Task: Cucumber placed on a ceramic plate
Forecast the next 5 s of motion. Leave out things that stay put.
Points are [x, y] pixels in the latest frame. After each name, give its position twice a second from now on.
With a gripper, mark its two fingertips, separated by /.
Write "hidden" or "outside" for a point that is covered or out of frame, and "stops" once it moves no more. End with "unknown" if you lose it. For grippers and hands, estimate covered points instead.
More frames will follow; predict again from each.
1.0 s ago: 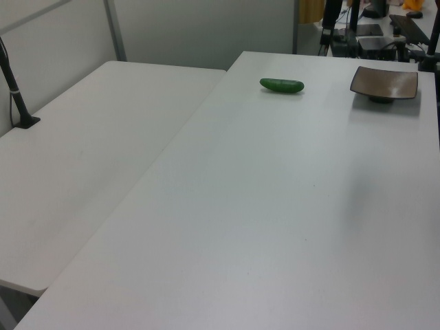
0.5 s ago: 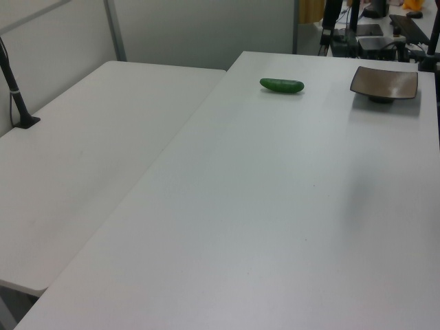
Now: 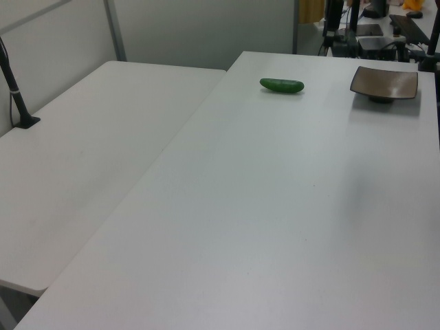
gripper: [327, 38]/[328, 47] [328, 37]/[333, 46] [329, 40]/[333, 50] [329, 46]/[332, 55] [311, 44]/[309, 55] [296, 46]/[290, 59] [289, 54]/[281, 67] [291, 64]/[282, 78] [291, 77]/[281, 91] [290, 84]/[283, 94] [288, 85]/[284, 92]

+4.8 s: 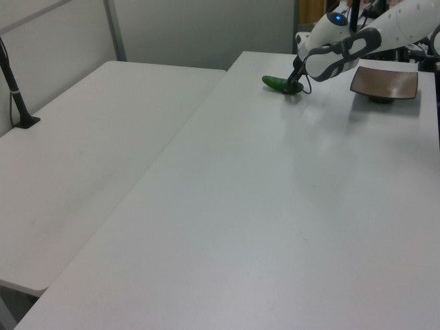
green cucumber: [283, 85] [282, 81] [287, 55] [319, 52] [353, 54] [383, 67] [390, 76] [390, 83] [388, 87] stops
gripper: [288, 85]/[284, 92] [288, 82]/[283, 89] [292, 56]/[288, 62] [318, 48]/[315, 53] [363, 57]/[362, 62] [391, 70]/[390, 74] [397, 75]/[398, 80] [396, 78]/[398, 85] [393, 59]/[394, 65] [384, 15]/[380, 14] [372, 5]/[360, 4]

